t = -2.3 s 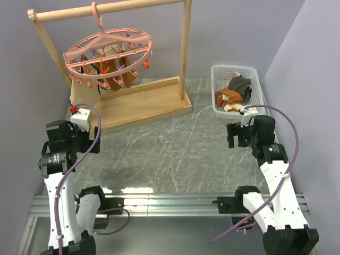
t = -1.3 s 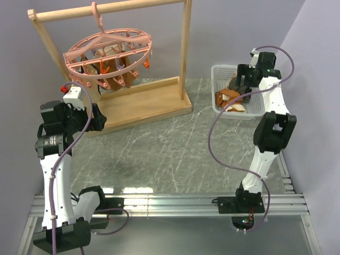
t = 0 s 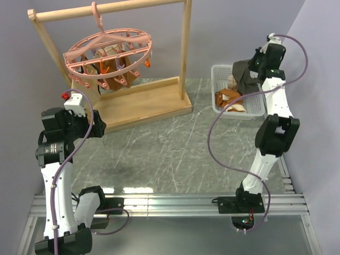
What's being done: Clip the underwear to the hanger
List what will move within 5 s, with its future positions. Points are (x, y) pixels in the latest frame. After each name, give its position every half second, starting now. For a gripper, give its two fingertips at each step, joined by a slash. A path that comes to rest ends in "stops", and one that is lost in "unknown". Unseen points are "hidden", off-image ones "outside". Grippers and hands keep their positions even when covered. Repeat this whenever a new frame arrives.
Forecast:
dark gray underwear with beige waistband: (243, 78) (244, 87) (210, 117) (206, 142) (206, 151) (206, 151) (206, 151) (180, 152) (171, 160) (163, 158) (160, 154)
robot's left gripper: (85, 123)/(105, 124) (89, 121)/(108, 122) (94, 118)/(112, 122) (99, 122)/(116, 128) (105, 127)/(121, 135) (106, 126)/(122, 133) (104, 126)/(121, 132) (112, 134)/(125, 146) (132, 148)/(134, 167) (156, 153)/(156, 164) (168, 151)/(168, 151)
robot's right gripper: (250, 63)/(250, 63) (253, 61)/(253, 61) (220, 85)/(220, 85) (207, 119)/(207, 119) (222, 129)/(232, 128) (195, 148)/(204, 143) (193, 152)/(195, 151) (174, 149)/(174, 149) (172, 158)/(172, 158) (168, 156)/(168, 156) (175, 119)/(178, 113)

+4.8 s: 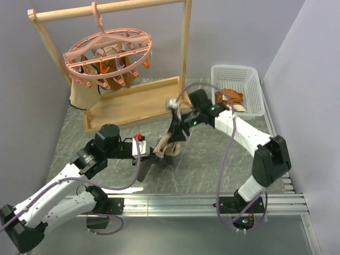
dark gray underwear with beige waistband: (158, 155) (169, 154) (181, 155) (189, 156) (177, 158) (178, 156) (187, 140) (189, 140) (188, 137) (184, 132) (168, 149)
robot's left gripper: (160, 154)/(160, 154) (166, 146)/(166, 146) (183, 148)/(183, 148) (176, 143)/(176, 143) (153, 149)/(154, 150) (137, 139)/(147, 145) (138, 136)/(147, 139) (154, 137)/(159, 137) (163, 131)/(164, 130) (153, 114)/(153, 114) (129, 139)/(129, 139)
robot's right gripper: (168, 142)/(167, 134) (187, 122)/(191, 120) (199, 128)/(204, 127) (211, 128)/(217, 128) (203, 136)/(208, 136) (198, 140)/(198, 140) (202, 120)/(202, 120) (204, 133)/(204, 133) (206, 130)/(206, 130) (216, 118)/(216, 118) (207, 140)/(207, 140)

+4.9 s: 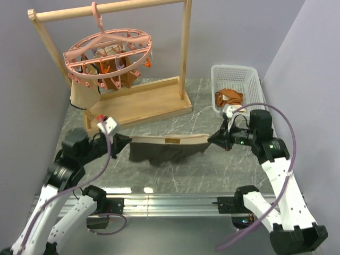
dark gray underwear with beige waistband: (168, 148) (165, 155) (165, 145) stops
robot's left gripper: (131, 138)/(131, 138) (136, 139)/(136, 139) (136, 129)/(138, 129) (119, 126)/(132, 137) (99, 118)/(119, 123) (67, 98)/(80, 87) (60, 87)/(68, 78) (63, 78)/(68, 73) (71, 76)/(73, 75) (84, 78)/(84, 78) (88, 83)/(89, 83)
robot's right gripper: (208, 139)/(208, 139) (192, 132)/(192, 132) (188, 118)/(190, 118) (191, 108)/(200, 104) (160, 113)/(170, 97) (146, 111)/(155, 94) (120, 117)/(127, 103) (108, 109)/(113, 98) (98, 102)/(103, 92) (96, 98)/(100, 90) (99, 105)/(103, 98)

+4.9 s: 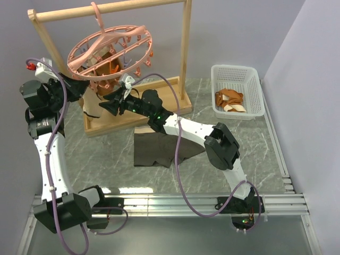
robot's left gripper: (88, 82)/(88, 82) (90, 85)/(90, 85) (92, 85)/(93, 85) (93, 86)/(94, 85) (91, 93)/(99, 90) (92, 88)/(101, 84) (95, 84)/(102, 81) (97, 81)/(97, 81) stops
robot's right gripper: (99, 104)/(103, 98) (97, 101)/(101, 94) (94, 96)/(98, 89) (95, 92)/(97, 89) (97, 91)/(99, 88) (97, 91)/(99, 88) (97, 90)/(99, 88) (97, 95)/(101, 89) (120, 119)/(123, 114) (141, 134)/(147, 129) (139, 134)/(150, 131)

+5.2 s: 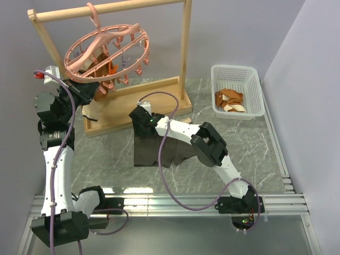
dark gray underwear with beige waistband: (166, 144) (166, 144) (165, 144) (165, 146) (171, 146) (173, 145) (171, 144) (162, 140) (145, 133) (131, 124) (126, 119)
robot's left gripper: (97, 82)/(97, 82) (97, 83)/(97, 82) (97, 83)/(98, 83) (97, 84)/(98, 84) (97, 84)/(98, 84) (98, 84)/(98, 84) (98, 85)/(98, 85) (99, 85)/(99, 85) (101, 86)/(101, 86) (103, 87)/(104, 87) (104, 89)/(105, 89)
robot's right gripper: (139, 133)/(150, 131) (135, 130)/(147, 128) (138, 134)/(147, 132) (142, 134)/(142, 134) (153, 139)/(164, 133) (145, 142)/(160, 138) (150, 138)/(152, 137) (152, 138)/(152, 138) (137, 115)/(137, 115) (121, 107)/(121, 107) (119, 107)/(119, 107)

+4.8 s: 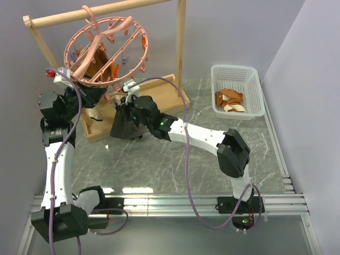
dark gray underwear with beige waistband: (127, 119) (125, 120) (124, 119) (121, 117) (120, 116) (118, 114) (116, 114) (114, 113) (111, 114) (104, 116) (100, 115)
robot's left gripper: (105, 89)/(105, 89) (104, 89)/(105, 89) (104, 89)/(105, 89) (104, 89)/(105, 89) (104, 89)/(105, 89) (103, 89)/(105, 88) (102, 92)/(109, 91) (95, 94)/(106, 90) (87, 95)/(97, 89) (84, 94)/(95, 87) (76, 95)/(87, 88)
robot's right gripper: (119, 107)/(119, 107) (118, 107)/(118, 107) (118, 106)/(118, 106) (114, 104)/(114, 104) (113, 102)/(113, 102) (111, 100)/(111, 100) (109, 99)/(109, 99) (105, 101)/(109, 98) (109, 116)/(120, 108) (136, 106)/(147, 97) (141, 101)/(149, 93)

